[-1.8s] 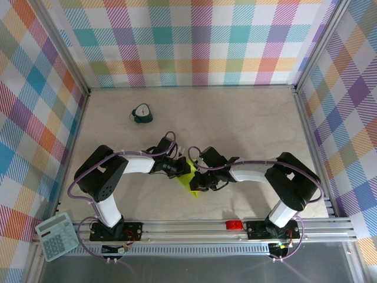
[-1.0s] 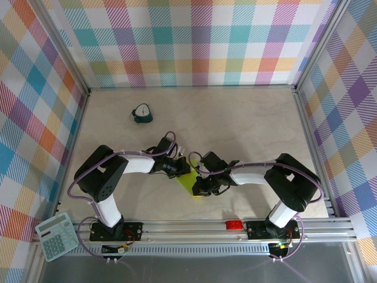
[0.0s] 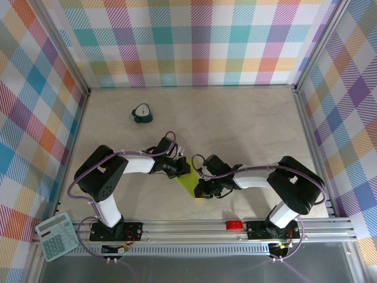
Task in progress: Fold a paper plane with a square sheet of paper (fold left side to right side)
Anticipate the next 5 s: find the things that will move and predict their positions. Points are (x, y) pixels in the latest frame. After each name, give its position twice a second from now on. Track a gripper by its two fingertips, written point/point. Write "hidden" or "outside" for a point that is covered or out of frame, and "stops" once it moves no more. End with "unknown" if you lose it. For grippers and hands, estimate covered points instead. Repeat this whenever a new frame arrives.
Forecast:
robot's left gripper: (190, 173)/(190, 173) (190, 173)/(190, 173) (190, 173)/(190, 173) (190, 173)/(190, 173) (190, 171)/(190, 171) (186, 161)/(186, 160) (179, 149)/(179, 149) (186, 161)/(186, 161) (190, 169)/(191, 169) stops
robot's right gripper: (196, 197)/(196, 197) (199, 200)/(199, 200) (191, 185)/(192, 185) (194, 188)/(194, 188) (194, 188)/(194, 188) (193, 187)/(193, 187) (194, 188)/(194, 188) (198, 190)/(198, 190) (198, 190)/(198, 190) (196, 187)/(196, 187) (192, 182)/(192, 182)

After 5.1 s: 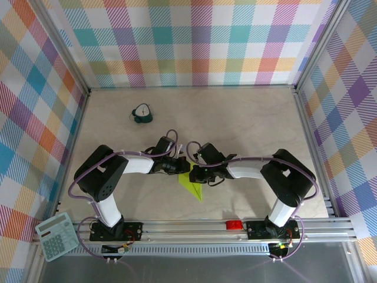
robot's left gripper: (190, 170)/(190, 170) (190, 170)/(190, 170) (190, 169)/(190, 169) (190, 169)/(190, 169) (190, 169)/(190, 169) (190, 169)/(190, 169) (190, 169)/(190, 169) (190, 169)/(190, 169) (190, 169)/(190, 169) (190, 168)/(191, 168) (176, 156)/(183, 154)
robot's right gripper: (191, 180)/(191, 180) (191, 180)/(191, 180) (192, 184)/(192, 184) (196, 189)/(196, 189) (199, 194)/(199, 194) (202, 197)/(202, 197) (206, 198)/(206, 198) (197, 194)/(197, 194) (202, 198)/(202, 198) (207, 197)/(209, 197) (204, 183)/(210, 182)

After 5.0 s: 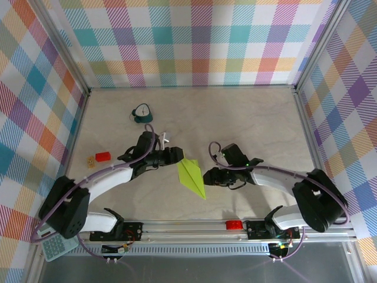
lime green folded paper: (192, 176) (192, 176) (197, 160) (191, 151) (187, 152) (188, 146) (189, 143) (190, 143) (196, 142) (206, 157) (204, 166)
robot's left gripper: (177, 156)/(184, 154) (163, 159)/(172, 157) (164, 150)/(171, 147) (180, 141)/(183, 141) (187, 143)/(189, 143) (187, 140)/(187, 140) (188, 136)/(188, 136) (188, 136)/(188, 136) (165, 136)/(172, 139) (124, 148)/(139, 147) (120, 148)/(136, 147)
robot's right gripper: (204, 183)/(210, 183) (199, 180)/(202, 180) (201, 165)/(201, 165) (200, 156)/(200, 156) (196, 157)/(196, 157) (202, 154)/(207, 149) (197, 158)/(201, 154) (199, 152)/(199, 152) (205, 152)/(205, 152) (212, 158)/(212, 158) (204, 172)/(207, 170)

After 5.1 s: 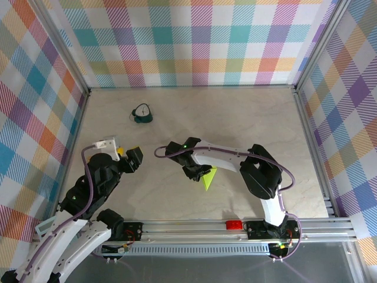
lime green folded paper: (204, 168) (204, 168) (204, 169) (204, 169) (201, 166) (194, 158) (192, 160) (193, 165) (192, 169) (195, 175) (199, 181)
robot's left gripper: (123, 148)/(138, 147) (149, 148)/(162, 148) (176, 156)/(184, 155) (187, 160)/(194, 159) (195, 162)/(199, 161) (193, 154)/(193, 154) (184, 151)/(184, 151) (184, 155)/(184, 155) (184, 157)/(184, 157) (180, 168)/(183, 167) (175, 165)/(180, 167)
robot's right gripper: (201, 174)/(205, 171) (203, 168)/(215, 165) (218, 164)/(236, 166) (221, 163)/(239, 167) (219, 162)/(235, 166) (214, 161)/(226, 164) (200, 163)/(207, 163) (198, 155)/(201, 155) (199, 152)/(200, 152) (200, 159)/(200, 159) (207, 169)/(207, 169)

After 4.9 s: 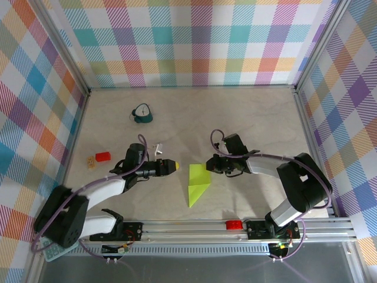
lime green folded paper: (199, 182) (199, 181) (200, 181) (200, 181) (200, 181) (201, 182) (201, 180) (202, 176) (204, 175) stops
robot's left gripper: (174, 166)/(179, 166) (188, 183)/(196, 189) (196, 189)/(204, 197) (194, 189)/(200, 194) (196, 190)/(199, 194) (199, 192)/(199, 192) (198, 190)/(198, 190) (201, 185)/(201, 185) (203, 183)/(203, 183) stops
robot's right gripper: (206, 169)/(206, 169) (208, 168)/(209, 168) (209, 167)/(209, 167) (208, 167)/(208, 167) (208, 168)/(209, 168) (209, 168)/(211, 169) (226, 155)/(232, 158) (223, 167)/(230, 172) (216, 170)/(222, 174) (209, 171)/(215, 174) (205, 168)/(210, 170)

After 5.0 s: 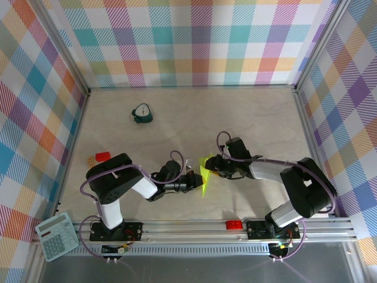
robot's left gripper: (205, 181)/(205, 181) (204, 181)/(204, 181) (204, 181)/(204, 181) (202, 181)/(205, 179) (196, 177)/(201, 174) (200, 174)/(203, 172) (200, 175)/(201, 174) stops

